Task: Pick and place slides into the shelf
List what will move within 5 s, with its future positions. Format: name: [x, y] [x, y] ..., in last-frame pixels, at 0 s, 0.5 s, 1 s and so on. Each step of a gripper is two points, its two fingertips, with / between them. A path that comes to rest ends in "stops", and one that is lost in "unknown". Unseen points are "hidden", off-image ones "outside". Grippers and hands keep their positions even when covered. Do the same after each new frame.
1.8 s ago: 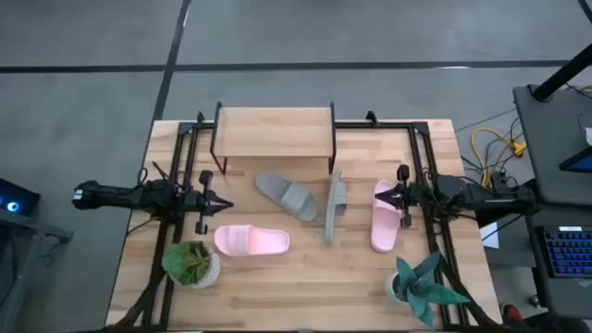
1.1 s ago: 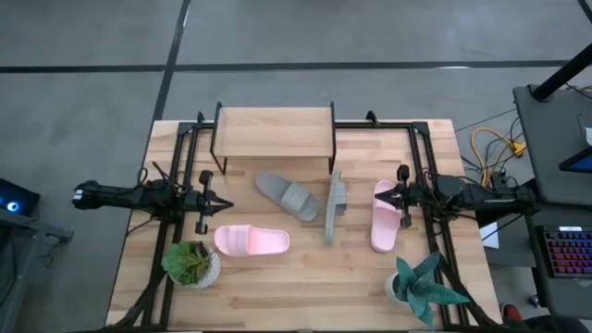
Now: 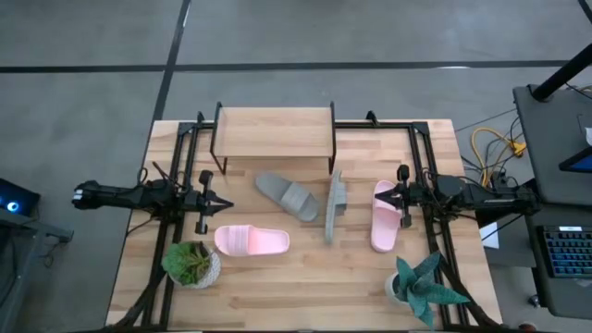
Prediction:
robot's right gripper: [374, 196]/[374, 196] [374, 196]/[374, 196] [374, 196]/[374, 196] [374, 196]/[374, 196] [374, 196]/[374, 196] [374, 196]/[374, 196] [376, 192]/[376, 192] [377, 180]/[378, 175] [365, 176]/[366, 164] [382, 196]/[384, 187] [382, 211]/[385, 200]

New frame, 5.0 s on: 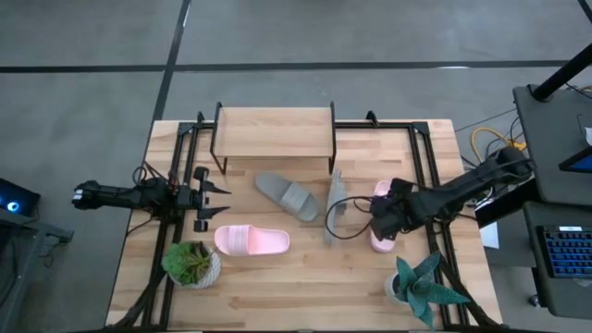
pink slide sandal: [386, 216] [384, 216] [385, 216] [366, 197] [346, 179] [330, 157] [319, 135] [314, 122] [315, 112] stops
robot's left gripper: [231, 195]/[230, 207] [228, 192]/[228, 205] [229, 193]/[229, 205] [229, 193]/[229, 205] [229, 190]/[230, 202] [227, 180]/[229, 192] stops
robot's right gripper: [382, 211]/[385, 200] [382, 207]/[385, 195] [385, 204]/[386, 200] [379, 195]/[379, 195] [355, 170]/[355, 170] [335, 132]/[335, 132] [323, 113]/[323, 113] [315, 106]/[315, 106] [316, 94]/[316, 94] [320, 93]/[320, 93] [321, 97]/[321, 97]

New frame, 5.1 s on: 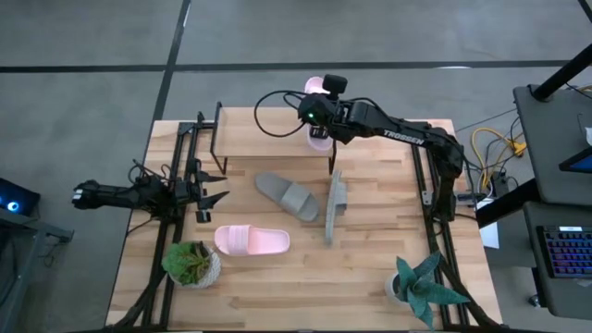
pink slide sandal: [318, 114] [316, 112] [313, 112] [313, 111] [316, 116] [316, 119] [316, 122] stops
robot's right gripper: [321, 97]/[321, 97] [318, 97]/[318, 96] [314, 96]/[314, 96] [311, 95]/[311, 95] [313, 100]/[313, 100] [315, 105]/[315, 104] [313, 108]/[313, 107] [314, 109]/[314, 109] [316, 111]/[316, 110] [317, 115]/[316, 109] [318, 116]/[318, 108]

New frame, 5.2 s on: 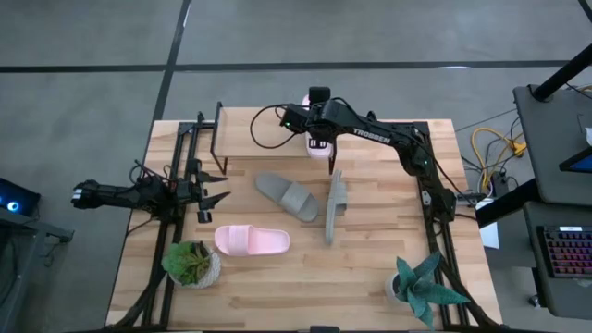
robot's left gripper: [228, 180]/[230, 192] [229, 181]/[231, 192] [230, 181]/[231, 193] [230, 182]/[232, 194] [232, 185]/[233, 195] [232, 212]/[235, 215] [220, 230]/[226, 233] [228, 228]/[234, 230] [238, 231]/[243, 234] [236, 233]/[240, 236] [241, 234]/[244, 237]
robot's right gripper: [318, 117]/[318, 108] [312, 133]/[314, 125] [316, 169]/[315, 161] [317, 185]/[317, 179] [316, 187]/[316, 183] [321, 169]/[322, 165] stops

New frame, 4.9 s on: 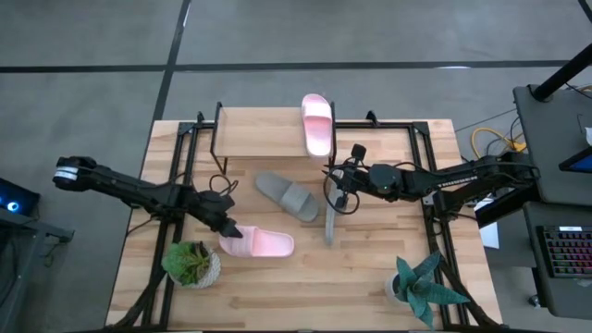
pink slide sandal: [256, 242] [256, 242] [258, 238] [262, 233] [269, 219] [274, 212] [278, 209] [278, 208] [280, 212] [280, 210] [279, 217]
robot's left gripper: [241, 234]/[244, 237] [240, 239]/[241, 239] [243, 239]/[243, 239] [242, 234]/[242, 234] [245, 217]/[245, 217] [248, 217]/[248, 217] [256, 219]/[256, 219] stops
robot's right gripper: [322, 169]/[323, 166] [322, 169]/[323, 166] [322, 169]/[322, 165] [316, 185]/[316, 181] [318, 208]/[317, 200] [321, 205]/[320, 197] [316, 209]/[314, 204] [316, 204]/[314, 200] [320, 196]/[319, 192] [321, 200]/[318, 199] [317, 203]/[315, 203]

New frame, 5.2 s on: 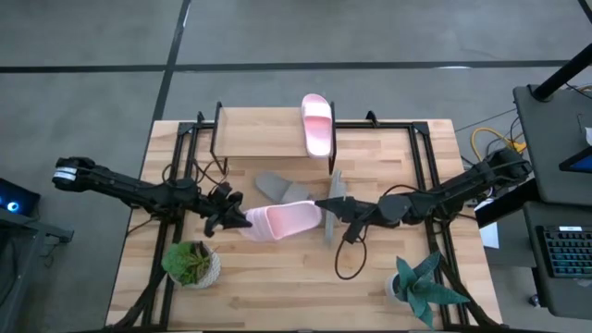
pink slide sandal: [278, 221] [278, 225] [280, 223] [280, 220] [284, 202] [290, 172] [293, 158] [299, 147] [297, 151] [295, 154] [293, 156]
robot's left gripper: [253, 224]/[253, 224] [255, 225]/[255, 225] [256, 224]/[256, 224] [255, 225]/[255, 225] [256, 223]/[254, 226] [244, 207]/[239, 224] [255, 173]/[259, 189] [278, 166]/[280, 179] [294, 160]/[296, 171] [299, 153]/[300, 164] [300, 157]/[300, 161]
robot's right gripper: [317, 204]/[314, 203] [314, 217]/[313, 215] [305, 219]/[302, 217] [304, 212]/[301, 210] [304, 209]/[303, 208] [314, 185]/[314, 184] [313, 174]/[314, 172] [317, 163]/[318, 161] [315, 166]/[316, 163] stops

